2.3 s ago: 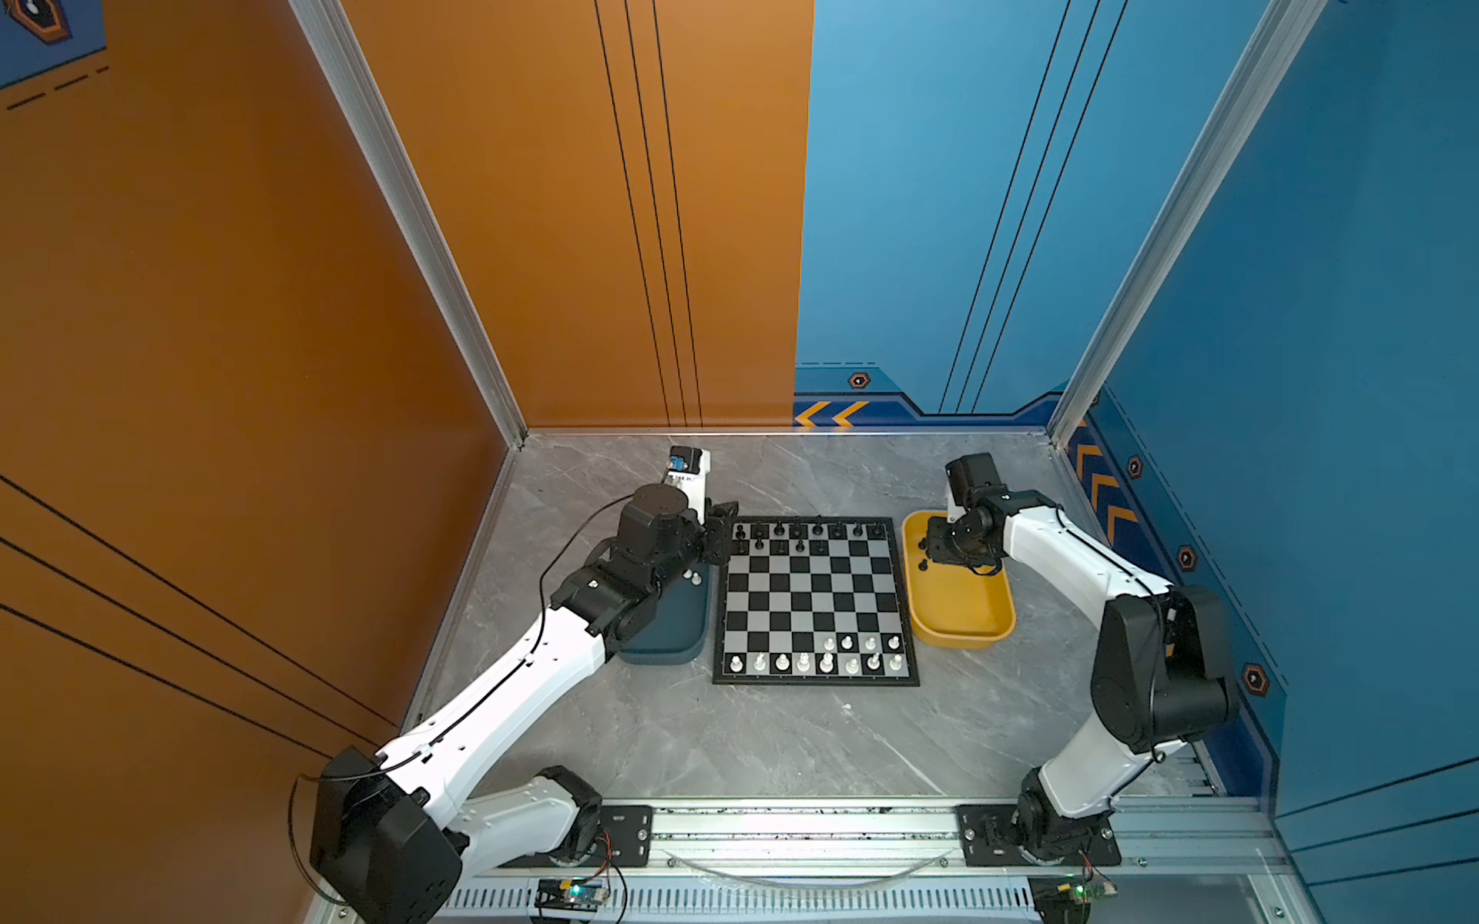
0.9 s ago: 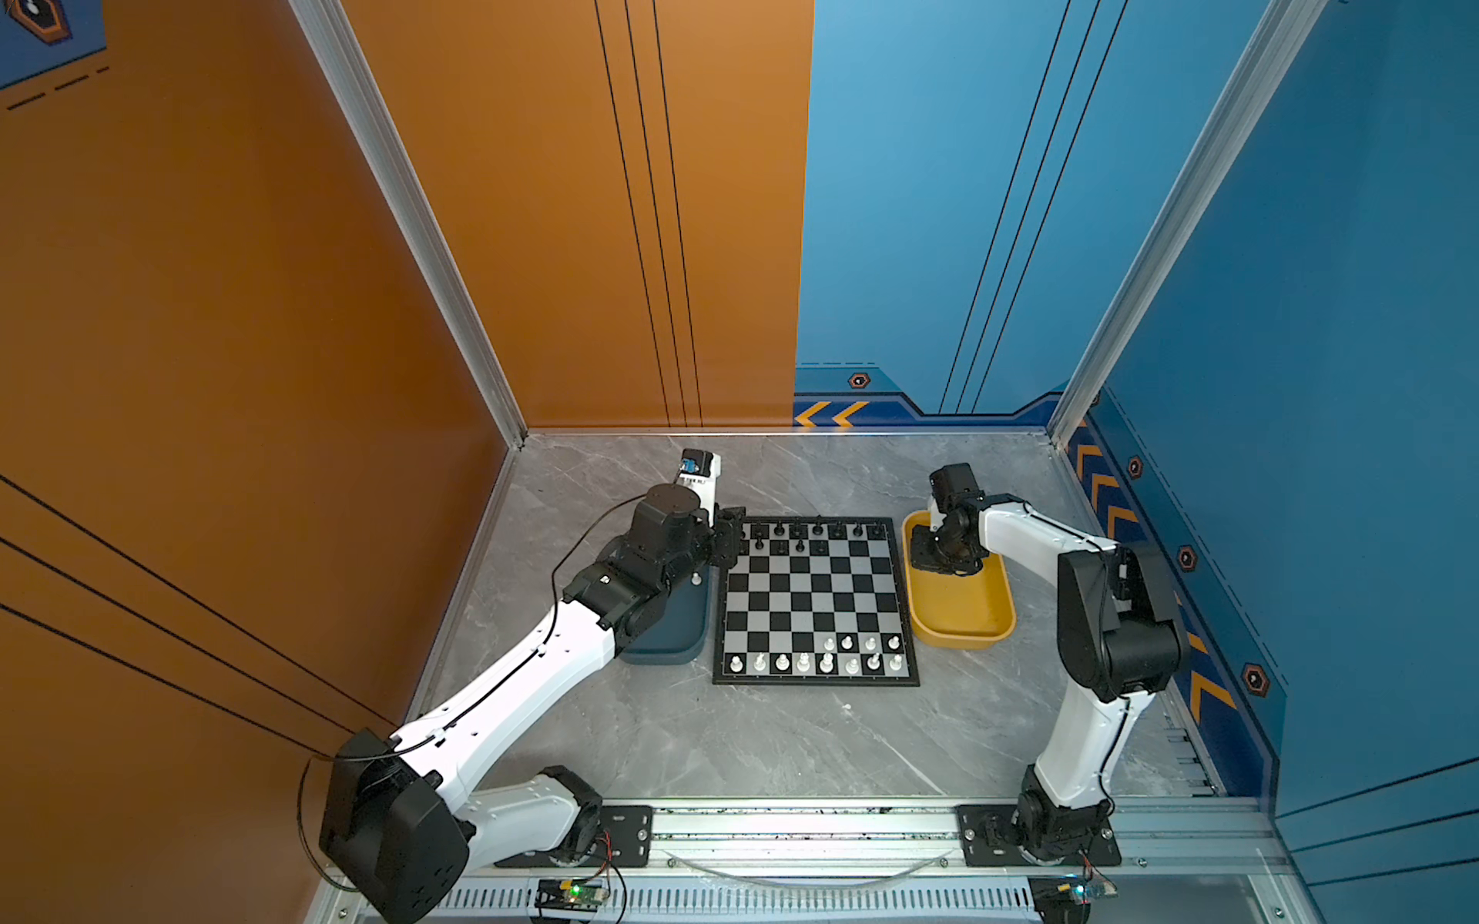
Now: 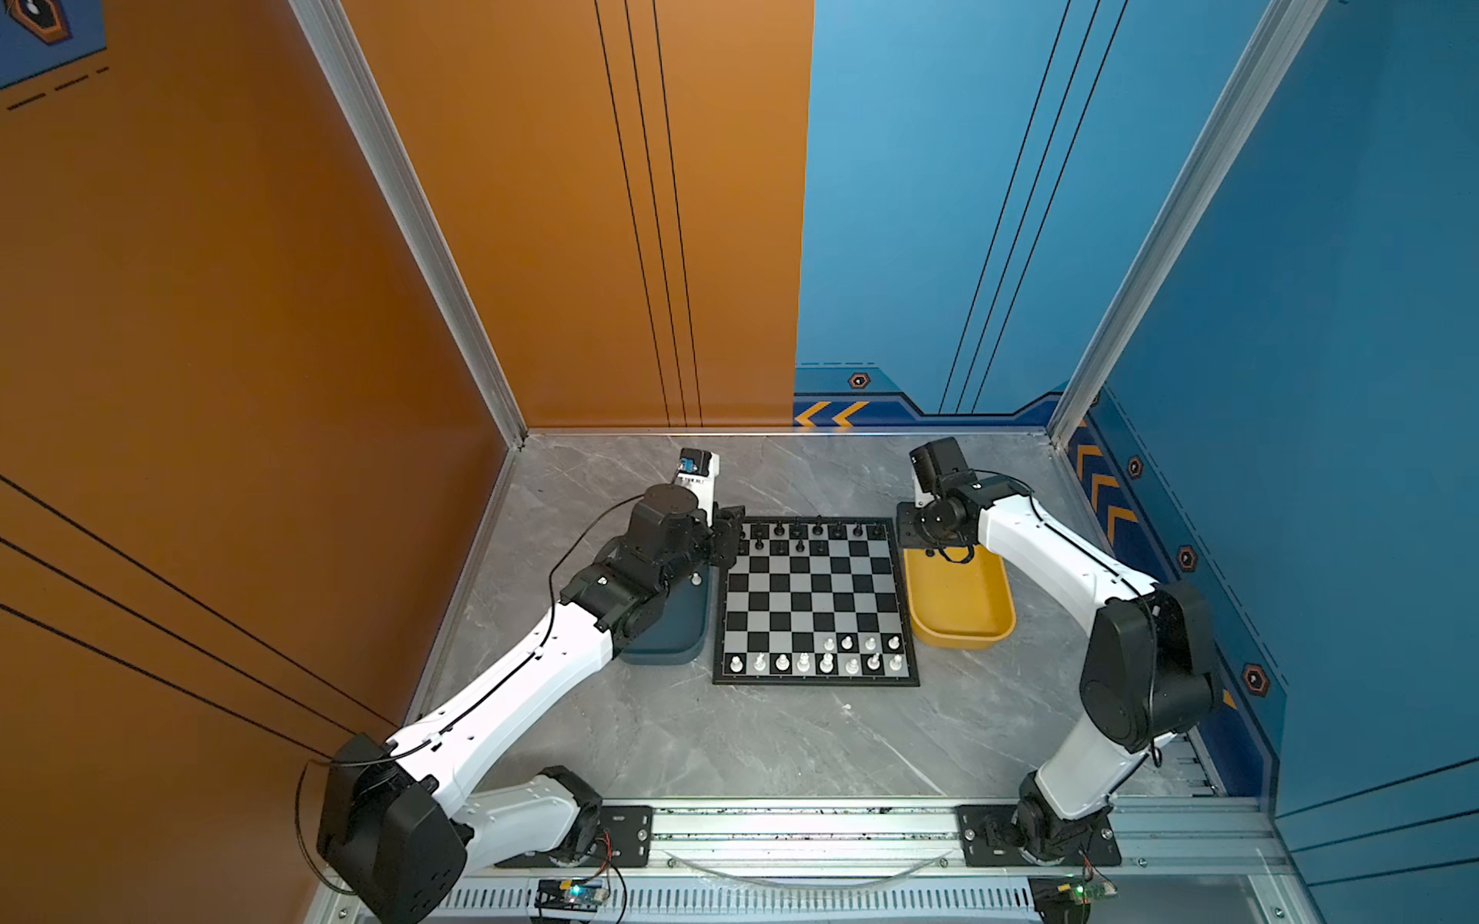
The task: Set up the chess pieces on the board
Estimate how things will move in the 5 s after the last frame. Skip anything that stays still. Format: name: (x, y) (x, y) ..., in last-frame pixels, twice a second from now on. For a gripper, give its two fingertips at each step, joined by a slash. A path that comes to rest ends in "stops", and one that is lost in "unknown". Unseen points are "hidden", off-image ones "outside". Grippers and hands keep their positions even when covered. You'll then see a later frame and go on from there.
robot's left gripper: (719, 507)/(744, 511) (718, 506)/(743, 510) (715, 504)/(739, 508) (713, 504)/(738, 508) (713, 504)/(738, 508) (713, 504)/(738, 508) (712, 503)/(737, 507) (693, 518)/(719, 522) (657, 543)/(682, 543) (662, 565)/(684, 565) (664, 564)/(683, 562)
robot's right gripper: (911, 534)/(914, 534) (860, 538)/(863, 537) (845, 543)/(848, 543) (840, 545)/(842, 544) (839, 545)/(842, 544) (836, 549)/(846, 547) (842, 549)/(856, 546) (865, 499)/(882, 498) (862, 486)/(878, 488) stops

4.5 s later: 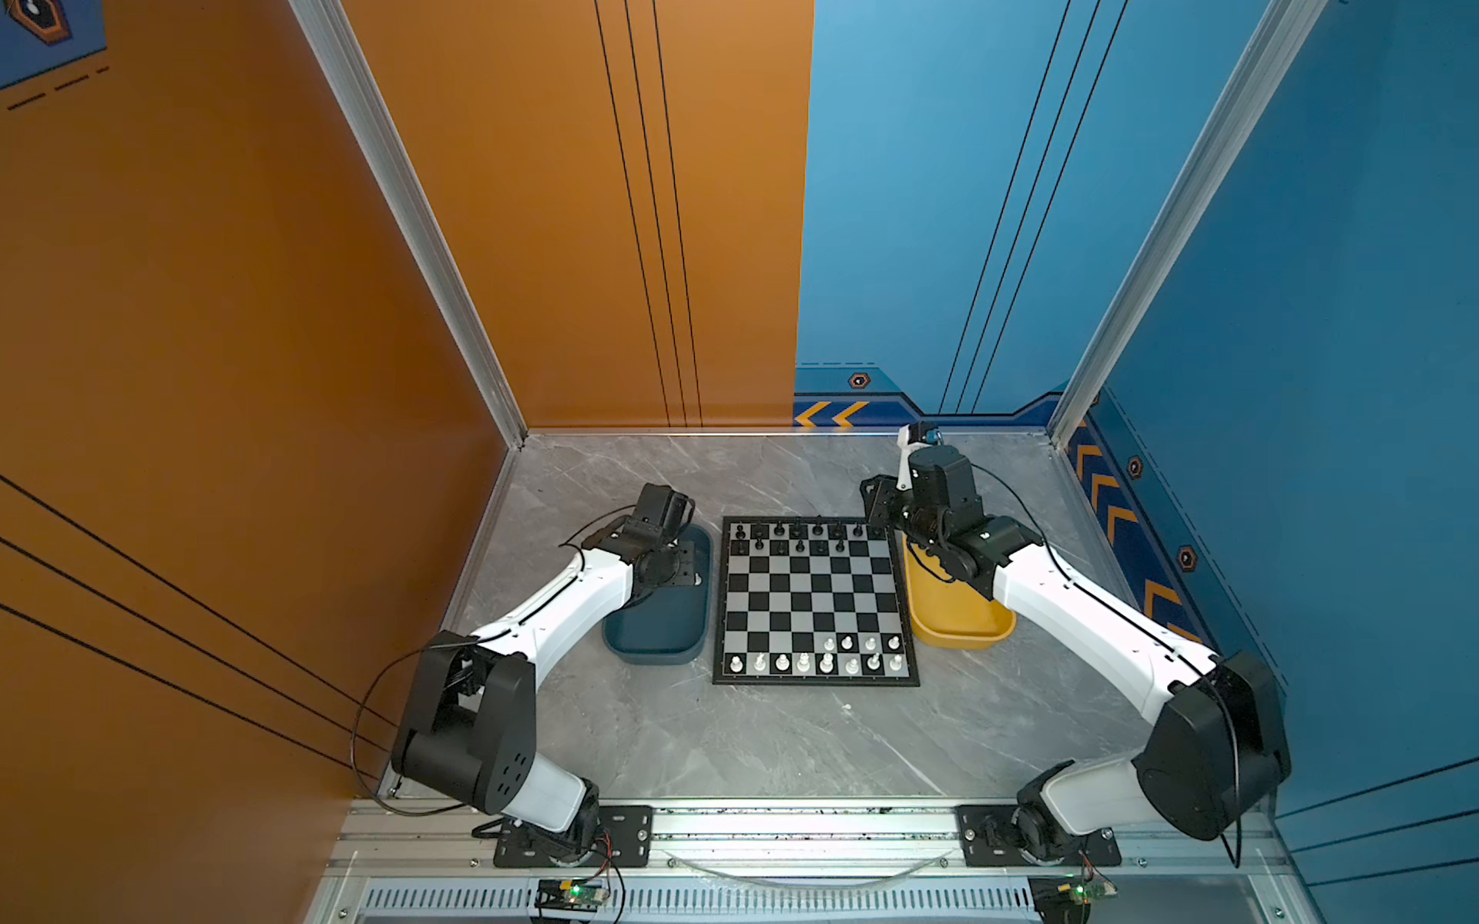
robot's left gripper: (662, 565)/(684, 565) (664, 564)/(683, 562) (666, 560)/(683, 558) (667, 560)/(681, 558) (670, 559)/(679, 558) (672, 557)/(679, 555) (675, 554)/(678, 554) (673, 537)/(676, 536) (730, 549)/(733, 549) (785, 603)/(788, 604) (809, 624)/(811, 626)

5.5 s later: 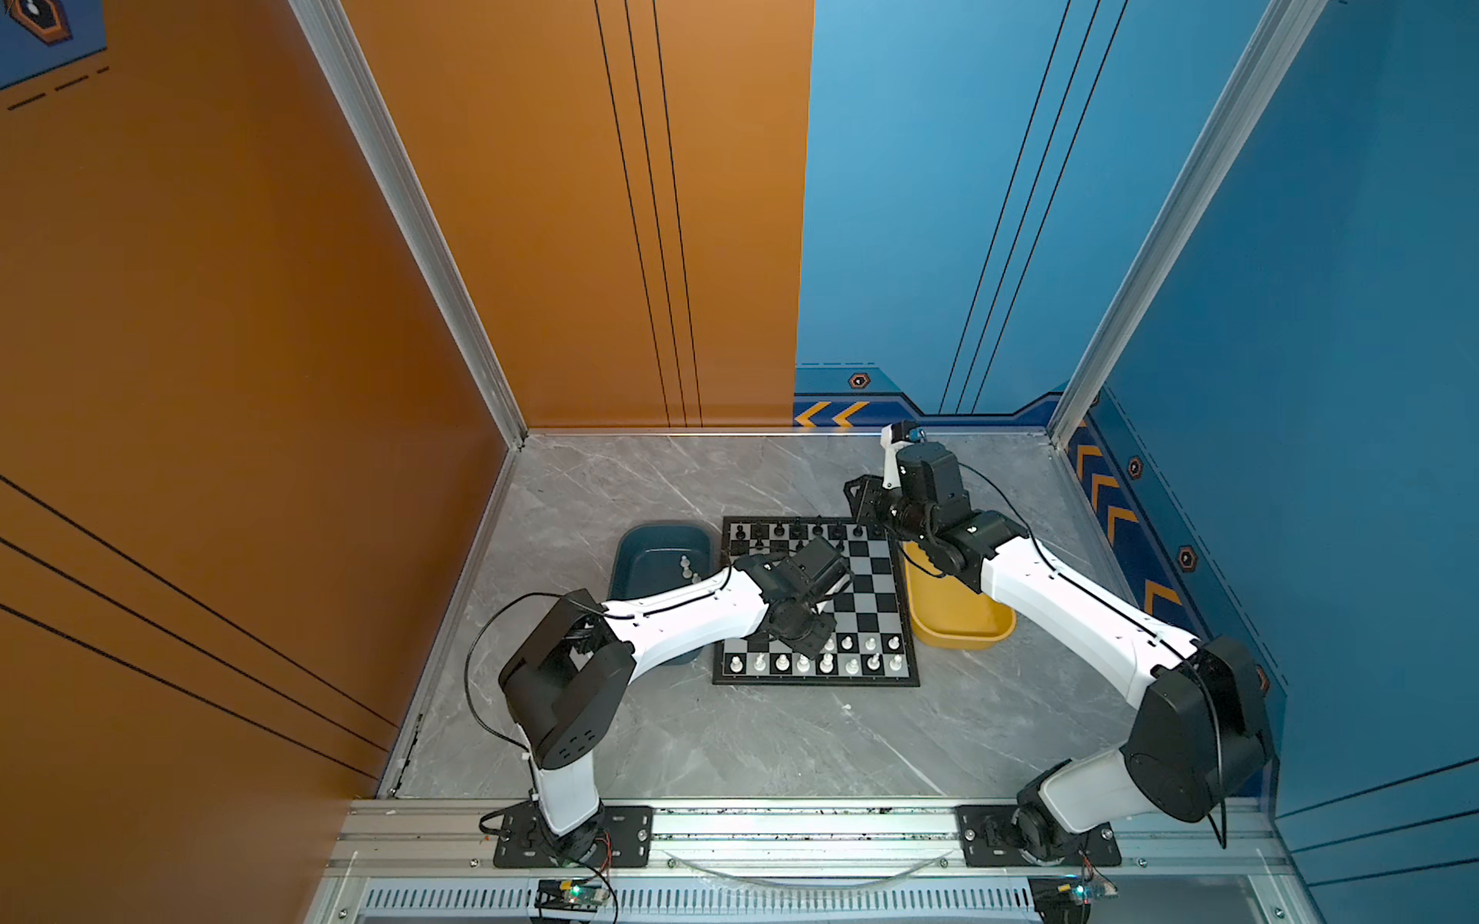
robot's left gripper: (809, 634)/(811, 636) (807, 639)/(810, 641) (806, 638)/(808, 640) (806, 638)/(809, 639) (805, 640)/(811, 645) (803, 640)/(811, 646) (803, 632)/(814, 640) (794, 599)/(807, 608) (683, 568)/(699, 571) stops

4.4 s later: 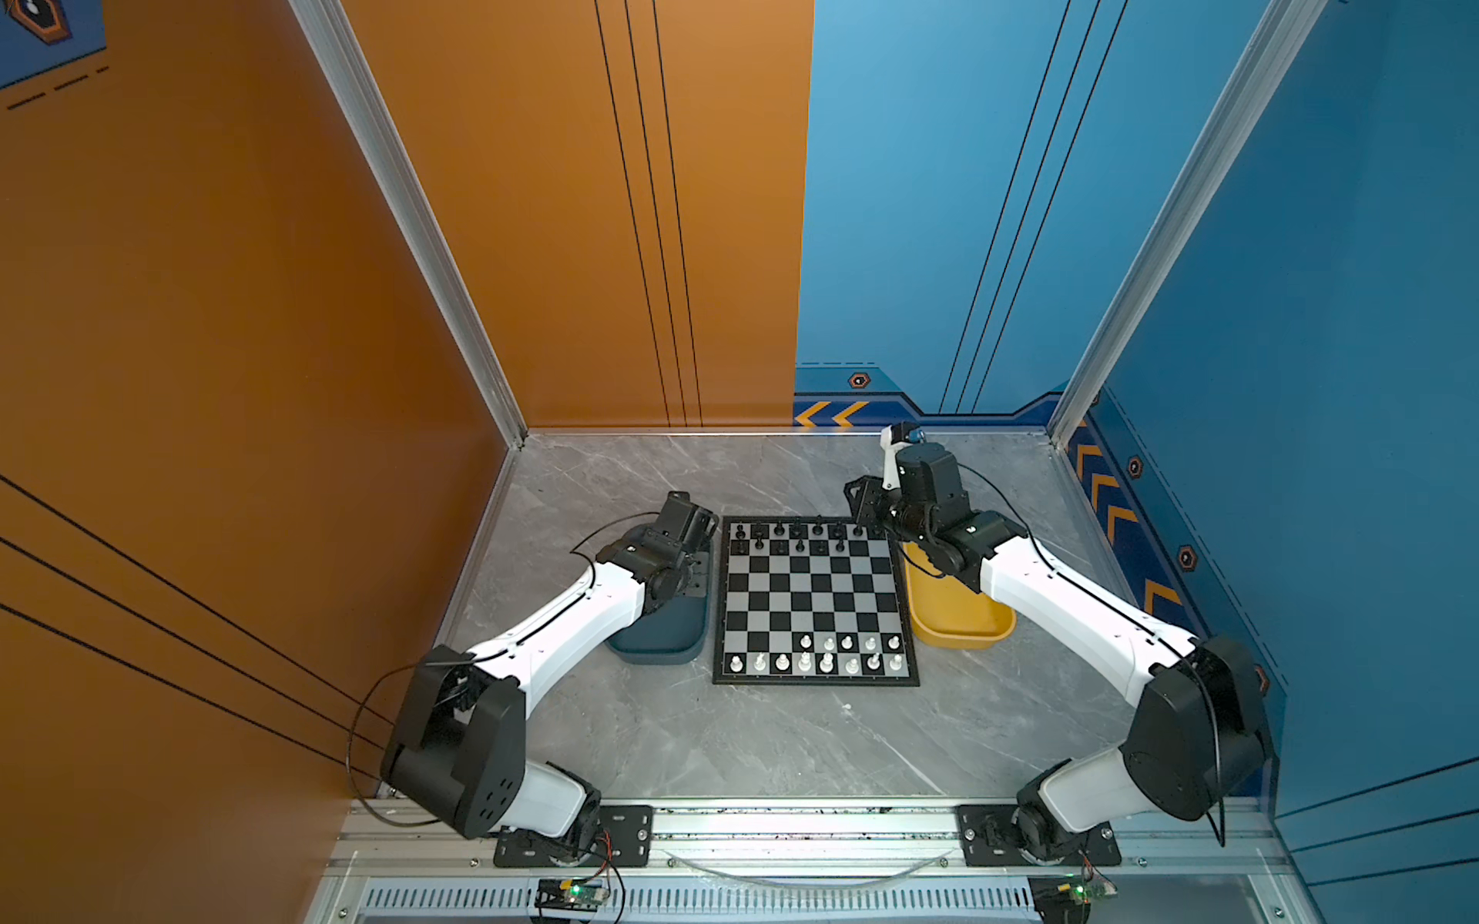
robot's left gripper: (672, 569)/(690, 570) (682, 572)/(699, 573) (685, 574)/(700, 575) (687, 574)/(699, 575) (689, 574)/(700, 574) (693, 571)/(702, 572) (694, 571)/(703, 571) (696, 573)/(701, 573) (697, 572)/(700, 573) (700, 548)/(703, 548) (728, 573)/(731, 574)

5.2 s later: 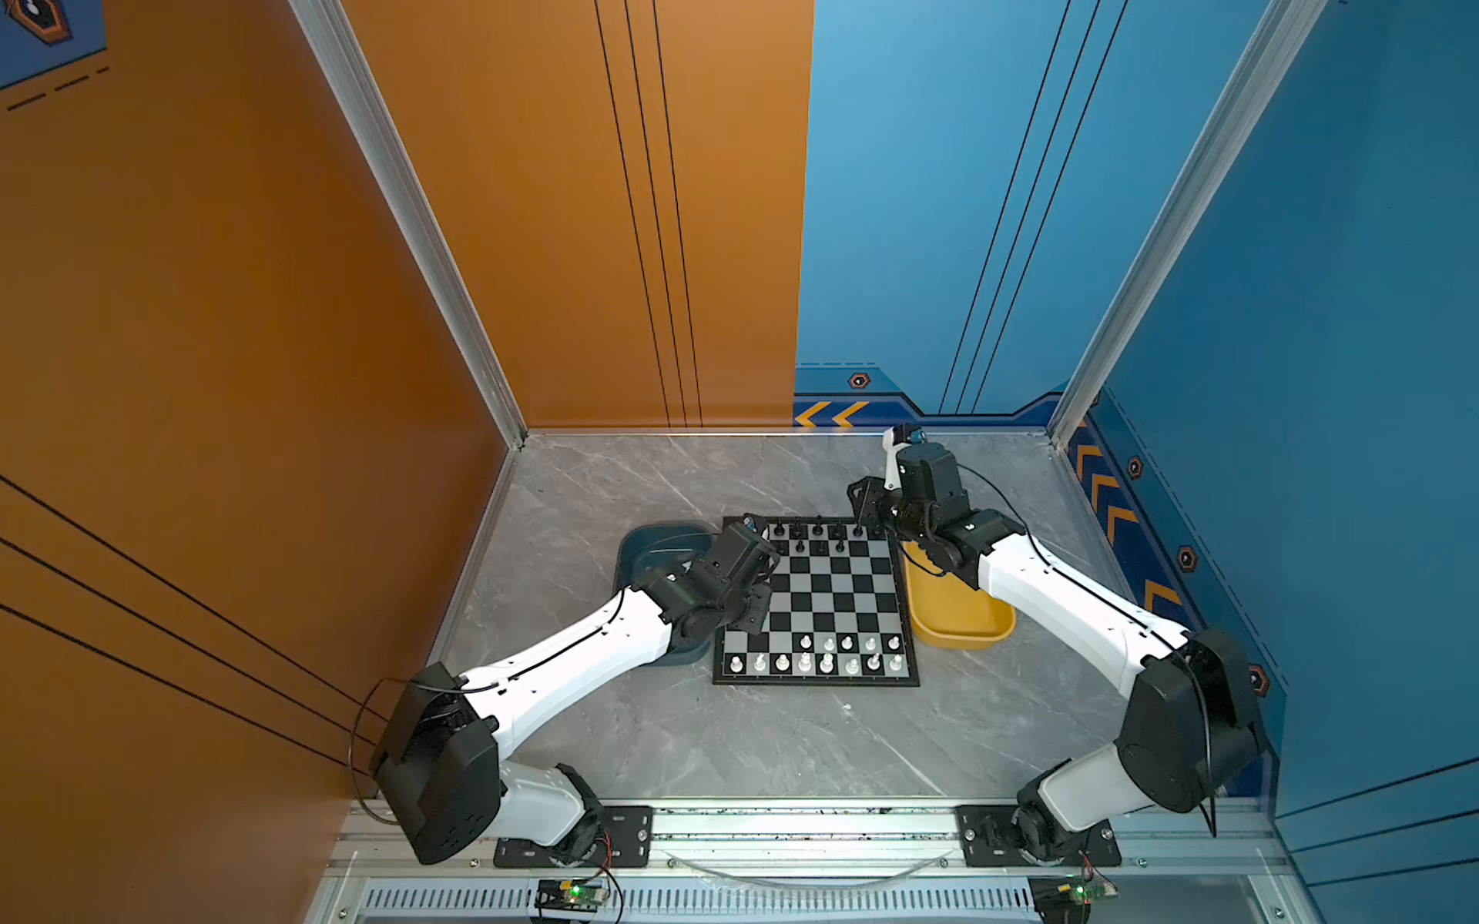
robot's left gripper: (748, 594)/(752, 596) (767, 629)/(770, 630) (776, 633)/(779, 634) (784, 636)/(787, 637) stops

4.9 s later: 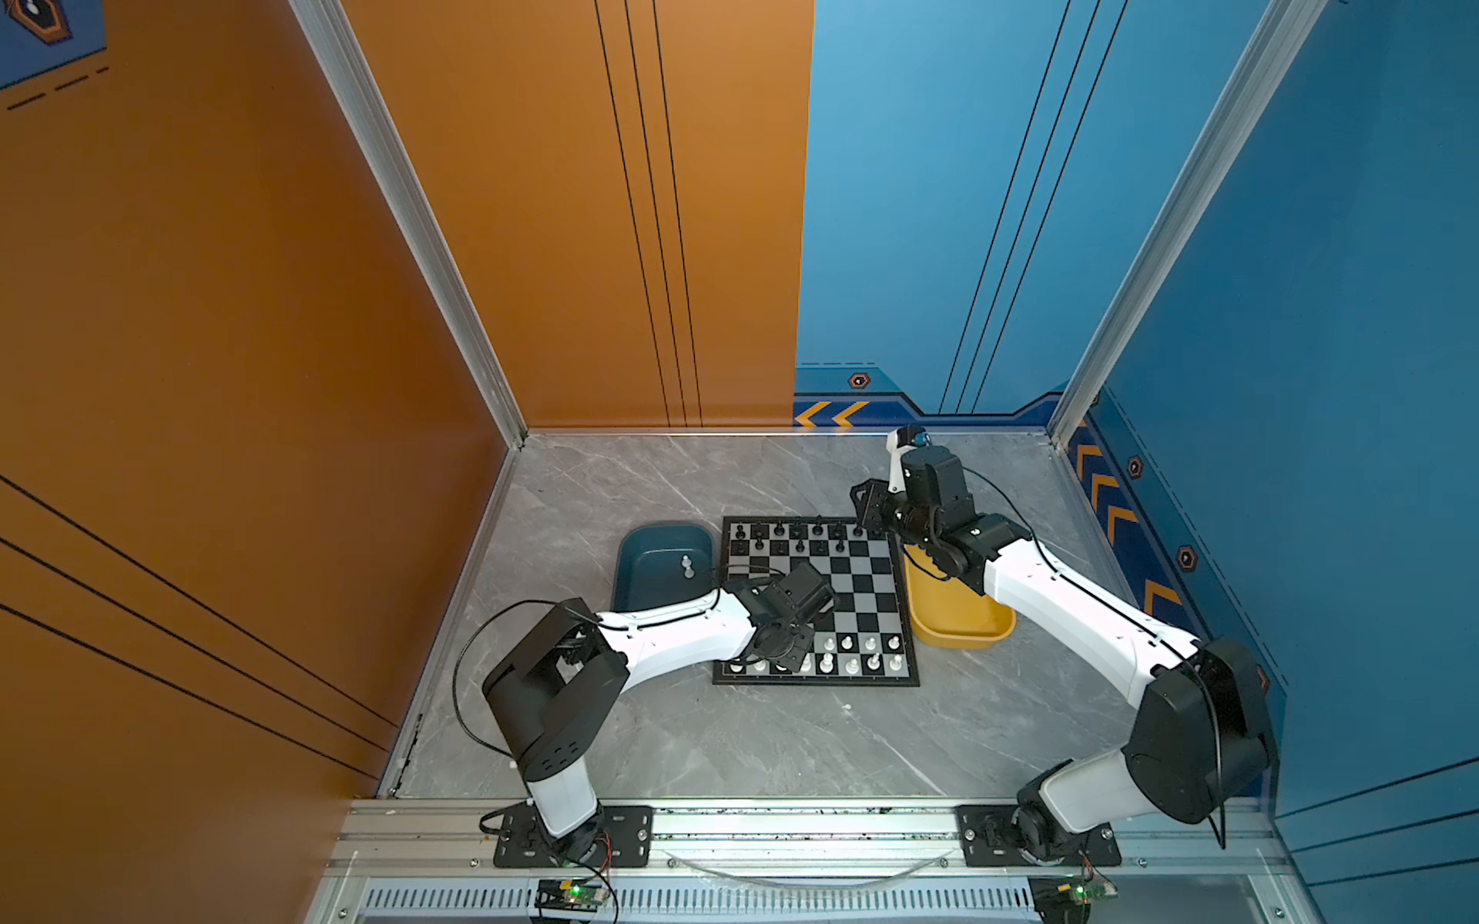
robot's left gripper: (779, 641)/(788, 646) (780, 638)/(790, 643) (777, 631)/(789, 636) (765, 549)/(783, 556) (708, 500)/(737, 505) (676, 504)/(709, 505) (678, 504)/(712, 506) stops
robot's right gripper: (852, 492)/(866, 494) (852, 492)/(866, 494) (854, 492)/(868, 494) (856, 491)/(870, 494) (912, 496)/(928, 498) (927, 530)/(943, 532) (929, 538)/(943, 541) (931, 545)/(944, 547) stops

